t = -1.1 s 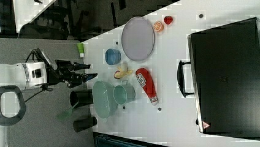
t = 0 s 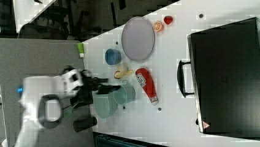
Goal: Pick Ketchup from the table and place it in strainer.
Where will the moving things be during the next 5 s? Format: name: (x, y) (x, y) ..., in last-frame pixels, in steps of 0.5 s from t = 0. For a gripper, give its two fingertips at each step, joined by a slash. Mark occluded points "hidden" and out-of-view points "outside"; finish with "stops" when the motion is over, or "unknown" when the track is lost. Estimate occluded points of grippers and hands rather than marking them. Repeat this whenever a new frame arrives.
red ketchup bottle: (147, 85) (147, 85) (147, 85) (146, 84) (146, 82) (127, 81) (110, 82) (104, 88) (98, 93) (94, 98) (102, 98)
robot gripper: (108, 80)/(121, 87) (124, 80)/(132, 85) (139, 80)/(144, 82) (144, 80)/(148, 82) (146, 81)/(151, 83) (129, 81)/(134, 82) (112, 82)/(117, 83) (106, 88)/(111, 89) (100, 94)/(104, 96) (96, 99)/(100, 101) (99, 99)/(103, 100)

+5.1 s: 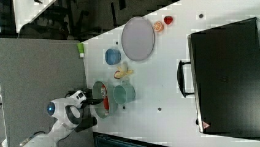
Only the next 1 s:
robot gripper: (100, 99)/(104, 100) (96, 87)/(104, 92) (93, 76)/(104, 85)

